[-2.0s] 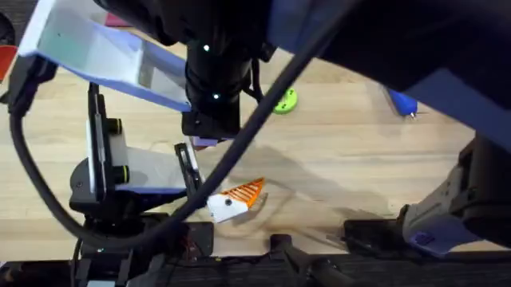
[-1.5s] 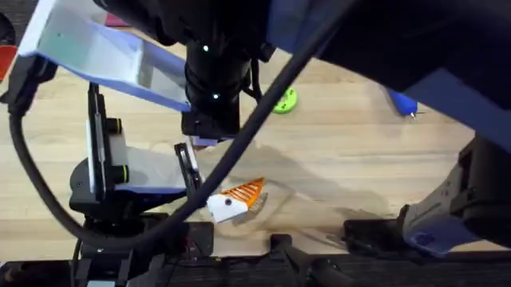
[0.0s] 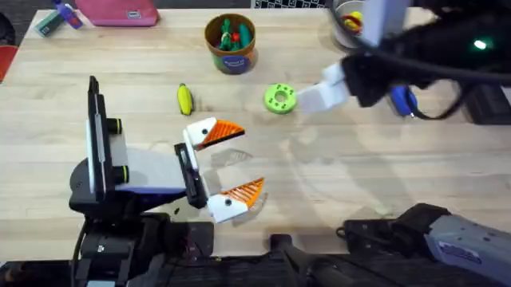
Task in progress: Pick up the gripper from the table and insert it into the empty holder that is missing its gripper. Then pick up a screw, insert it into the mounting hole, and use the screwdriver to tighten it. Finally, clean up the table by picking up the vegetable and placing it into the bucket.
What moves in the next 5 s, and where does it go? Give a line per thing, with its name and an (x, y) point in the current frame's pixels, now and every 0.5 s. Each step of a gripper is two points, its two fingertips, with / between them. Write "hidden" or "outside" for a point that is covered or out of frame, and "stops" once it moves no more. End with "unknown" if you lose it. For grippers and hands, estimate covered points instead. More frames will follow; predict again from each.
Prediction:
blue electric screwdriver: (396, 84) (396, 84) (396, 84) (396, 84) (396, 84) (396, 84) (396, 84) (396, 84) (395, 84) (396, 83) (418, 55)
left gripper: (244, 131)/(264, 178) (244, 131)/(264, 178) (244, 131)/(264, 178) (249, 140)/(260, 167) (253, 150)/(256, 157) stops
right gripper: (301, 109)/(300, 104) (341, 92)/(341, 88) (341, 92)/(341, 87) (350, 93)/(355, 83) (358, 94)/(369, 80) (365, 86)/(388, 73) (371, 75)/(407, 66) (373, 78)/(409, 71) (379, 80)/(402, 74) (382, 77)/(403, 74) (403, 39)/(426, 38)

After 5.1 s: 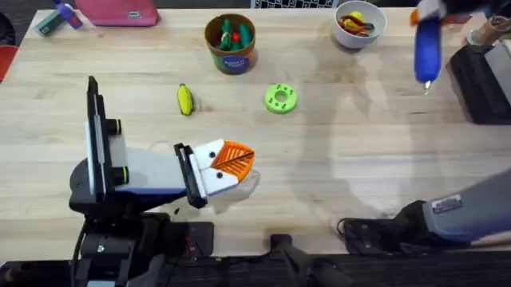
blue electric screwdriver: (429, 41) (415, 3) (363, 2) (294, 8) (228, 39) (190, 65) (170, 84) (164, 88) (168, 87) (171, 87) (169, 91)
right gripper: (413, 22)/(437, 21) outside outside outside (170, 19)/(185, 0) (165, 49)/(178, 18) (158, 100)/(165, 47) (155, 112)/(161, 57) (157, 107)/(163, 56) (159, 104)/(166, 54) (157, 108)/(163, 60)

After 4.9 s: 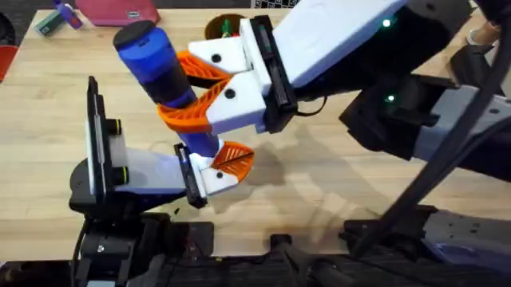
blue electric screwdriver: (168, 91) (169, 92) (164, 86) (227, 62) (295, 48) (364, 73) (353, 89) stops
left gripper: (254, 151)/(255, 155) (254, 151)/(255, 155) (254, 151)/(255, 155) (254, 151)/(255, 155) (254, 151)/(255, 155) (254, 151)/(255, 155) (254, 151)/(255, 155) (254, 151)/(255, 155) (246, 135)/(262, 173) (212, 111)/(244, 145) (171, 87)/(218, 104)
right gripper: (157, 108)/(163, 60) (158, 108)/(164, 61) (155, 107)/(161, 53) (207, 59)/(219, 27) (267, 32)/(283, 15) (338, 81)/(348, 56) (331, 98)/(335, 80) (328, 111)/(334, 77) (328, 84)/(338, 46) (340, 73)/(376, 31) (354, 69)/(421, 21)

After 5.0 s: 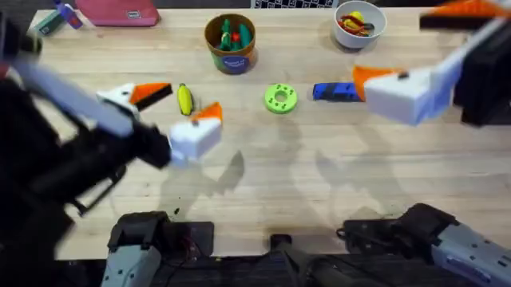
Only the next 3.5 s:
yellow toy corn: (185, 99) (185, 99) (185, 99) (184, 99) (182, 90) (185, 41) (204, 24) (216, 33)
left gripper: (171, 87)/(218, 104) (157, 83)/(201, 93) (153, 88)/(194, 90) (164, 101)/(198, 99) (174, 87)/(190, 89) (177, 33)/(195, 37) (197, 14)/(214, 18) (203, 22)/(233, 25)
right gripper: (354, 69)/(421, 21) (346, 94)/(405, 63) (341, 109)/(396, 87) stops

